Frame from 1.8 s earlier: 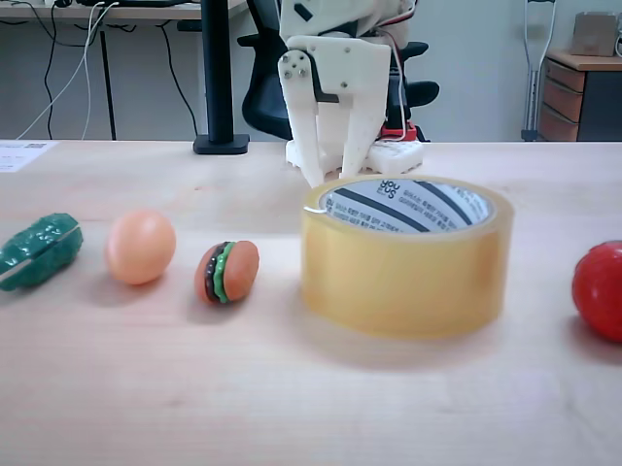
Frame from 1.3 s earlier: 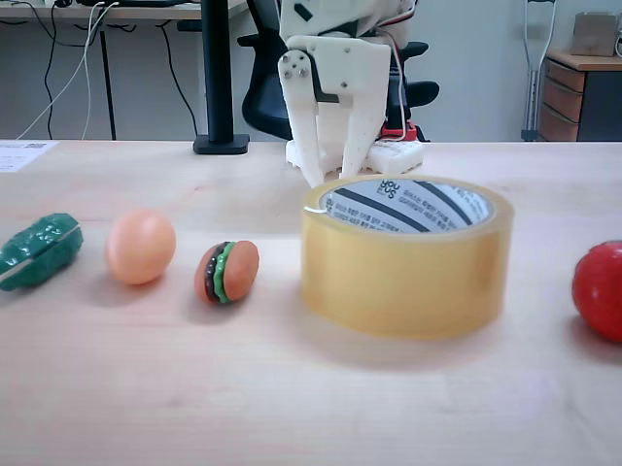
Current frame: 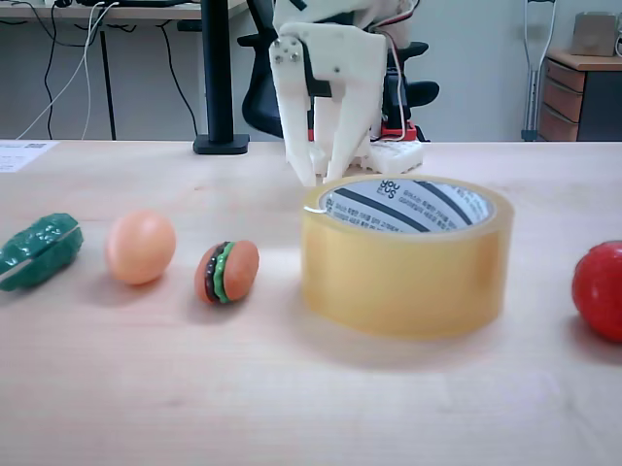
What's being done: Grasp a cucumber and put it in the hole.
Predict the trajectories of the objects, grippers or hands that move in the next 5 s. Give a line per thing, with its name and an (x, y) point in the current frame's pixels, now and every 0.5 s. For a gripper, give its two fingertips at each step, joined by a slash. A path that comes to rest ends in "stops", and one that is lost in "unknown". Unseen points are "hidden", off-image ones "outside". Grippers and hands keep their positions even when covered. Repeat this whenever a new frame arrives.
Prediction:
brown toy egg: (140, 247) (140, 247) (140, 247) (140, 247) (140, 247) (140, 247) (140, 247) (140, 247) (145, 247) (153, 248) (157, 251)
gripper: (307, 186)/(307, 186) (182, 99)/(182, 99) (129, 75)/(128, 74) (48, 152)/(38, 147) (29, 192)/outside (51, 205)/outside (63, 214)/outside (41, 230)/outside (79, 253)/outside (55, 277)/outside (74, 278)/(29, 267)

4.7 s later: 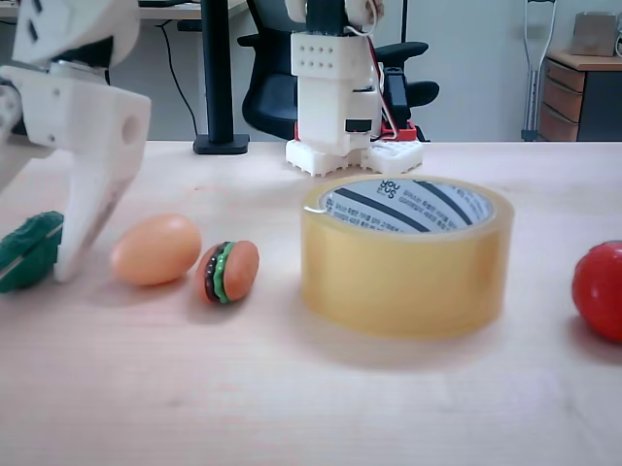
green toy cucumber: (30, 252) (36, 249) (54, 238) (26, 157) hidden hidden hidden (342, 1) (344, 58) (395, 97) (412, 101)
gripper: (59, 280)/outside (81, 274)/(54, 268) (86, 269)/(72, 266) (52, 205)/(37, 202) outside outside outside (358, 23)/(339, 21) (355, 115)/(337, 113) (397, 144)/(380, 142) (418, 148)/(400, 146)

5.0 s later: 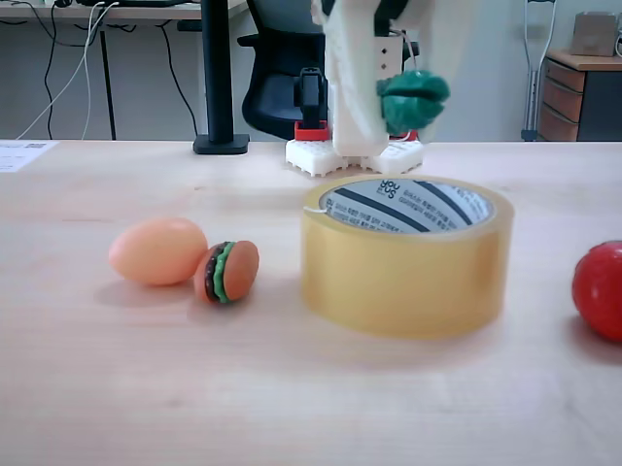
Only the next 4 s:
green toy cucumber: (412, 101) (400, 243) stops
gripper: (418, 148)/(400, 146) (420, 144)/(297, 130) (422, 128)/(290, 111) (353, 122)/(274, 109) (305, 131)/(286, 127) (315, 164)/(308, 163) (319, 191)/(318, 191) (320, 196)/(320, 196) (320, 197)/(320, 197)

